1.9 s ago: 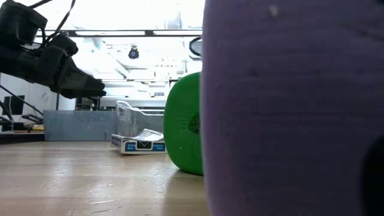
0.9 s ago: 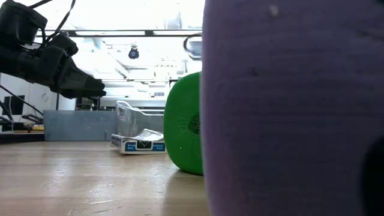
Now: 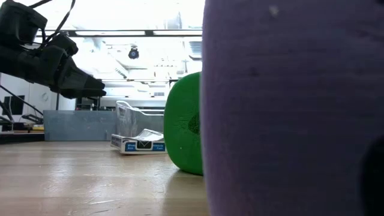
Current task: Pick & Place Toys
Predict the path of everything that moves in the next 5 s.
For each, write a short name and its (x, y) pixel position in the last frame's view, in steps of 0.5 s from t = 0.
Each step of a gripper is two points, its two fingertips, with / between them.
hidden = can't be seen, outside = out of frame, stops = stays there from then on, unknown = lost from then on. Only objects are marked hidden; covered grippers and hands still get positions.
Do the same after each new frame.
robot's left gripper: (105, 94)/(104, 88) (105, 94)/(104, 88) (107, 89)/(105, 81) (128, 88)/(123, 85) (175, 104)/(165, 114) (194, 118)/(179, 128) (196, 137)/(182, 146) (185, 140)/(183, 141) (198, 113)/(198, 113) (228, 81)/(228, 81) (229, 95)/(229, 95)
robot's right gripper: (231, 104)/(232, 105) (234, 112)/(239, 113) (238, 69)/(235, 77) (258, 82)/(253, 89) (265, 81)/(255, 90) (277, 79)/(260, 89) (278, 80)/(262, 90) (279, 80)/(262, 91) (279, 80)/(263, 91) (281, 76)/(263, 87) (281, 75)/(263, 86)

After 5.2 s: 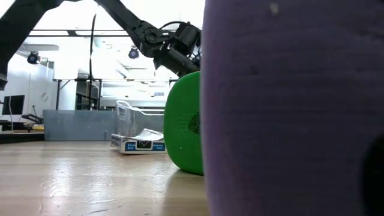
robot's left gripper: (226, 98)/(226, 98) (221, 102)/(224, 102) (219, 103)/(226, 101) (215, 104)/(225, 101) (215, 97)/(226, 94) (217, 46)/(222, 36) (167, 86)/(164, 75) (151, 98)/(143, 89) (158, 85)/(156, 75) (156, 87)/(154, 79) (156, 87)/(154, 78)
robot's right gripper: (282, 74)/(263, 85) (282, 74)/(263, 85) (282, 74)/(263, 85) (282, 74)/(263, 85) (277, 76)/(261, 87) (283, 73)/(264, 84) (274, 73)/(256, 85) (288, 77)/(263, 91) (274, 118)/(255, 119) (260, 145)/(241, 139) (245, 149)/(230, 143)

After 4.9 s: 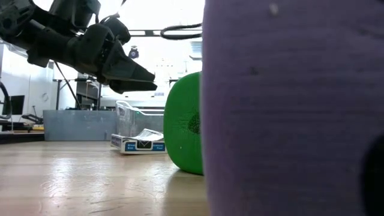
robot's left gripper: (156, 87)/(154, 79) (156, 87)/(154, 78) (156, 87)/(154, 78) (144, 101)/(132, 86) (148, 100)/(145, 91) (143, 108)/(143, 92) (141, 110)/(142, 94) (140, 112)/(141, 96) (139, 114)/(139, 99) stops
robot's right gripper: (246, 146)/(230, 140) (234, 145)/(224, 136) (234, 135)/(222, 129) (231, 132)/(217, 127) (229, 132)/(215, 127) (222, 126)/(208, 126) (186, 99)/(184, 106) (176, 93)/(179, 101) (187, 127)/(183, 124) (187, 127)/(185, 124) (204, 132)/(200, 131)

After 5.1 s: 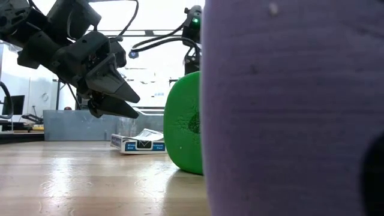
wooden block: hidden hidden hidden hidden hidden hidden (168, 83) (179, 89) (177, 101) hidden hidden
robot's left gripper: (137, 115)/(138, 101) (137, 115)/(138, 101) (137, 115)/(138, 101) (137, 115)/(138, 101) (137, 116)/(138, 101) (137, 116)/(138, 101) (126, 129)/(126, 119) (121, 134)/(120, 126) stops
robot's right gripper: (212, 134)/(206, 133) (220, 137)/(213, 136) (234, 142)/(220, 137) (232, 159)/(217, 151) (230, 160)/(219, 154) (220, 127)/(211, 124) (176, 93)/(171, 96) (180, 96)/(180, 96) (177, 108)/(178, 107) (177, 99)/(178, 101) (241, 74)/(230, 87)

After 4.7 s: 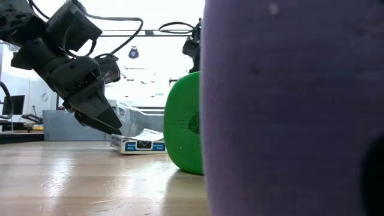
small clear plastic case: hidden hidden hidden hidden hidden hidden hidden hidden (201, 45) (186, 83) (162, 117)
robot's right gripper: (183, 90)/(181, 95) (279, 85)/(260, 95) (342, 146)/(297, 138) (333, 149)/(296, 143) (305, 138)/(268, 133) (322, 188)/(274, 175) (314, 163)/(291, 158) (268, 83)/(264, 83) (201, 66)/(200, 67) (182, 93)/(182, 94) (170, 104)/(172, 109)

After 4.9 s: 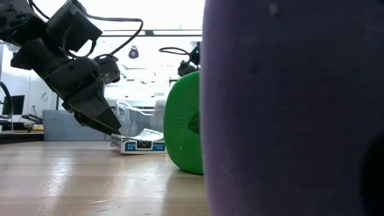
blue and white playing card box: (140, 144) (140, 144) (138, 144) (138, 144) (138, 144) (138, 144) (138, 144) (138, 144) (138, 144) (138, 143) (139, 130)
small clear plastic case: (166, 114) (145, 130) (140, 133) (140, 133) (140, 133) (140, 133) (140, 133) (140, 133) (140, 133) hidden hidden
robot's left gripper: (119, 135)/(119, 128) (120, 135)/(119, 127) (90, 137)/(65, 116) (97, 135)/(73, 116) (124, 124)/(112, 114) (125, 125)/(120, 110) (147, 100)/(133, 85) (160, 128)/(135, 132) (154, 158)/(127, 171) (151, 154)/(134, 163) (153, 122)/(145, 126)
robot's right gripper: (170, 106)/(171, 110) (164, 70)/(164, 77) (187, 14)/(183, 24) (254, 26)/(240, 41) (283, 35)/(263, 48) (278, 43)/(260, 55) (276, 43)/(259, 54) (278, 48)/(260, 58) (278, 52)/(261, 62) stops

